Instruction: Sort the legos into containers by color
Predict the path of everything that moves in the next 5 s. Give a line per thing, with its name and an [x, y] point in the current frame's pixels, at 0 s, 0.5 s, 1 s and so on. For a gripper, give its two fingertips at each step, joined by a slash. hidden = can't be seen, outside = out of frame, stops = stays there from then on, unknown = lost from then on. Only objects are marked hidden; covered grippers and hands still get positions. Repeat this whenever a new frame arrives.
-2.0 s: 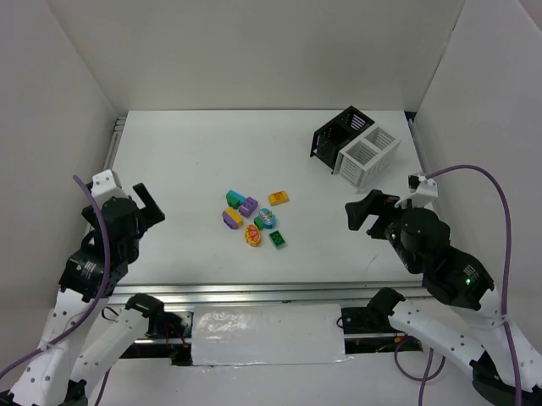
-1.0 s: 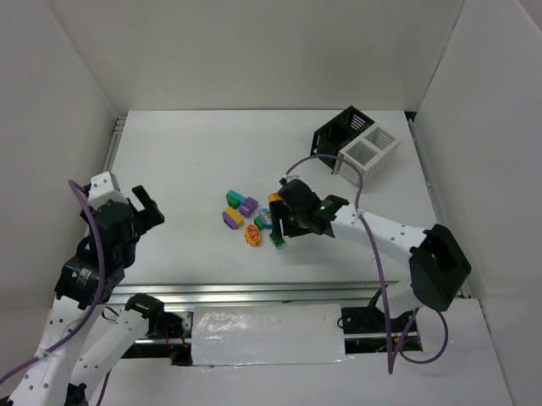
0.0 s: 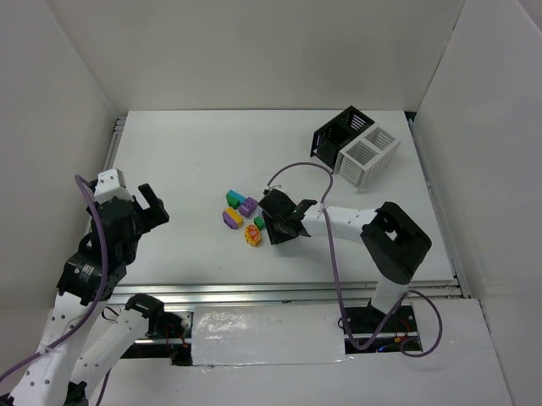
long teal brick: [237, 196] [237, 196] [237, 196] [237, 196] [237, 196] [237, 196] [237, 196] [237, 196] [238, 196] [242, 195] [242, 180]
green sloped brick: [233, 201] [233, 201] [233, 201] [233, 201] [233, 201] [233, 201] [233, 201] [233, 201] [234, 201] [237, 200] [237, 182]
robot's left gripper: [128, 211]/[160, 200] [129, 211]/[161, 200] [129, 211]/[161, 200] [133, 210]/[165, 200] [143, 210]/[174, 200] [181, 213]/[207, 201] [210, 198]/[232, 184] [215, 201]/[236, 188] [220, 201]/[238, 189] [229, 197]/[239, 190] [229, 179]/[239, 172]
robot's right gripper: [273, 240]/[283, 237] [305, 179]/[315, 180] [354, 143]/[364, 146] [355, 146]/[373, 152] [336, 146]/[361, 153] [296, 199]/[320, 198] [296, 210]/[319, 207] [299, 213]/[322, 209] [298, 214]/[321, 211] [298, 214]/[320, 211] [293, 218]/[315, 214]

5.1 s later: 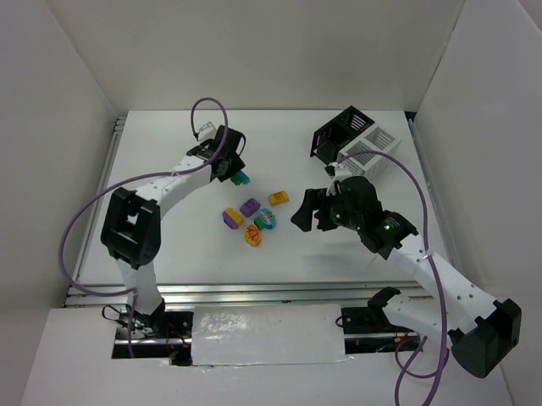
long teal brick: [242, 177] [261, 193] [266, 202] hidden [272, 210] [284, 212] [283, 219] [286, 224] [290, 217] [307, 190] hidden
green sloped brick: [236, 179] [254, 194] [259, 204] [261, 209] [265, 211] [275, 213] [275, 220] [276, 224] [272, 224] [262, 217] hidden
robot's left gripper: [227, 174]/[238, 166] [246, 181]/[258, 176] [257, 192]/[270, 189] [260, 195]/[273, 193] [245, 188]/[273, 183] [256, 203]/[271, 221] [275, 213]/[280, 221] [278, 218]/[282, 227] [273, 217]/[278, 226] [248, 203]/[257, 210] [199, 224]/[211, 227]
robot's right gripper: [292, 219]/[313, 215] [273, 213]/[290, 208] [267, 209]/[281, 205] [266, 208]/[271, 208] [270, 213]/[274, 211] [283, 214]/[283, 210] [283, 224]/[281, 218] [283, 222]/[281, 216] [288, 216]/[287, 209] [321, 160]/[327, 159] [388, 126]/[396, 132]

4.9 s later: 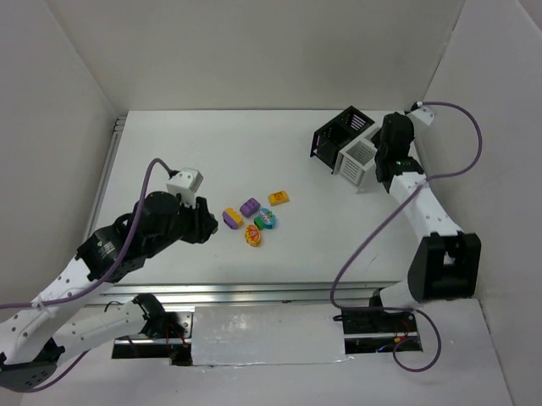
green sloped brick: hidden [208, 238] hidden [230, 224] [251, 209] [264, 207] [264, 205] [263, 199] [332, 153] hidden hidden
robot's left gripper: [204, 218]/[217, 221] [198, 228]/[211, 232] [201, 229]/[213, 232] [213, 225]/[224, 229] [254, 197]/[260, 204] [267, 203]/[270, 209] [267, 201]/[271, 207] [235, 180]/[256, 185] [158, 202]/[191, 197] [161, 217]/[194, 214] [161, 216]/[194, 213]
robot's right gripper: [384, 131]/[392, 137] [385, 128]/[393, 132] [382, 121]/[395, 128] [351, 126]/[370, 134] [278, 219]/[277, 203] [271, 225]/[267, 210] [265, 219]/[262, 213] [261, 211]/[261, 206] [326, 160]/[335, 163] [357, 140]/[365, 145] [356, 153]/[364, 158]

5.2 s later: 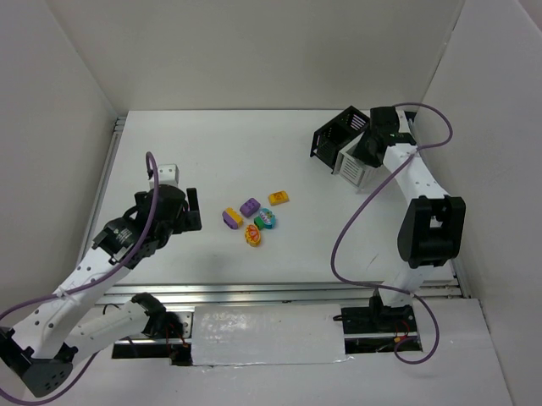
teal oval printed brick: [267, 218] [267, 218] [267, 218] [267, 218] [267, 218] [267, 219] [269, 219] [272, 217] [263, 209] [255, 210] [260, 204]
robot's left gripper: [163, 215]/[195, 213] [163, 215]/[196, 213] [165, 216]/[197, 214] [163, 215]/[195, 213] [164, 216]/[196, 213] [166, 216]/[198, 214] [167, 215]/[199, 214] [174, 216]/[206, 214] [220, 196]/[244, 191] [244, 204]/[262, 200] [254, 207]/[262, 206]
robot's right gripper: [357, 157]/[365, 162] [354, 150]/[370, 158] [302, 163]/[323, 167] [261, 211]/[282, 205] [253, 215]/[273, 208] [253, 221]/[273, 213] [256, 221]/[272, 215] [265, 218]/[282, 212] [256, 216]/[272, 205] [248, 220]/[264, 207] [251, 213]/[268, 200]

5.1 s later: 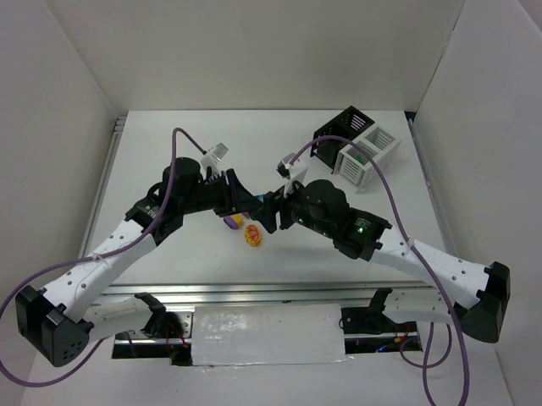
teal oval printed brick: [261, 203] [264, 205] [265, 214] [265, 223] [264, 230] [263, 228] [268, 222] [276, 211] [299, 180] hidden hidden
small green square brick: [254, 214] hidden hidden [255, 232] [252, 237] [252, 227] [252, 226] [252, 226] [244, 220] hidden hidden
robot's left gripper: [256, 207]/[264, 205] [259, 208]/[266, 208] [258, 210]/[264, 213] [256, 223]/[257, 232] [258, 225]/[258, 234] [254, 215]/[259, 235] [254, 222]/[255, 230] [253, 221]/[255, 230] [221, 202]/[230, 206] [192, 219]/[203, 221] [194, 219]/[205, 221]
robot's right gripper: [252, 212]/[269, 200] [248, 217]/[269, 197] [271, 223]/[282, 201] [270, 242]/[270, 220] [263, 234]/[262, 229] [262, 232]/[262, 224] [265, 230]/[264, 221] [277, 214]/[276, 206] [343, 141]/[353, 144] [384, 136]/[393, 141] [384, 132]/[393, 136]

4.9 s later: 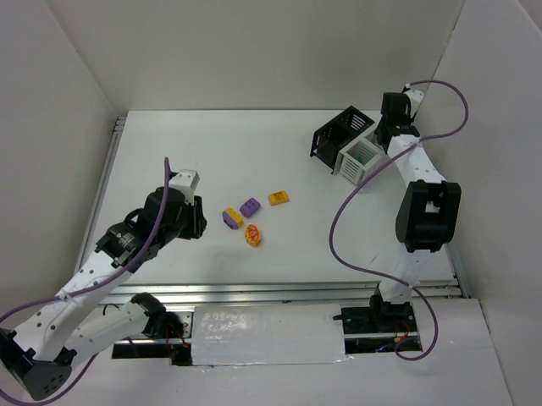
small green square brick: hidden hidden hidden [229, 195] [238, 200] [241, 206] [238, 206] [237, 206] [237, 207] [240, 207] hidden
robot's left gripper: [193, 219]/[205, 221] [194, 220]/[206, 222] [194, 214]/[205, 216] [225, 188]/[232, 193] [235, 193]/[239, 197] [240, 200]/[243, 205] [238, 202]/[241, 207] [236, 202]/[239, 207] [237, 202]/[239, 208] [214, 184]/[232, 189] [172, 189]/[201, 183]
robot's right gripper: [387, 131]/[396, 135] [375, 129]/[394, 137] [339, 126]/[363, 136] [279, 215]/[286, 207] [266, 228]/[267, 213] [246, 211]/[246, 201] [241, 212]/[238, 202] [238, 215]/[239, 206] [237, 218]/[235, 213] [240, 215]/[240, 210] [323, 153]/[332, 156]

